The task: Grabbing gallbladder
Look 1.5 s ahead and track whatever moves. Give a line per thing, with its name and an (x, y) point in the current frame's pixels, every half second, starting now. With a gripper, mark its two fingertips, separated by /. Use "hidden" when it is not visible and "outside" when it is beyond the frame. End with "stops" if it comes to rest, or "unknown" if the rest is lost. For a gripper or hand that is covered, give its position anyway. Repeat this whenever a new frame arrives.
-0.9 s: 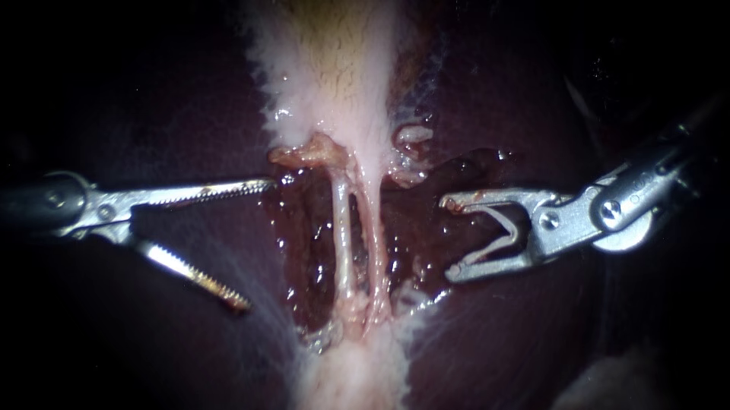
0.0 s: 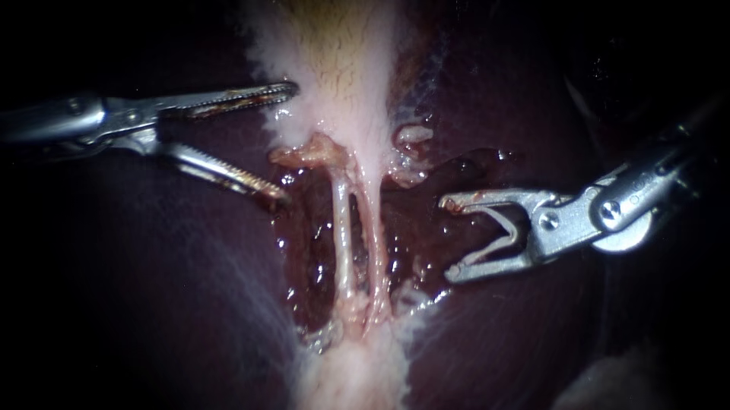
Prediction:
gallbladder: (333, 77) (335, 77) (329, 72) (317, 69)
left gripper: (295, 88)/(287, 202) (305, 129)/(300, 179) (303, 137)/(302, 154) (281, 130)/(281, 146)

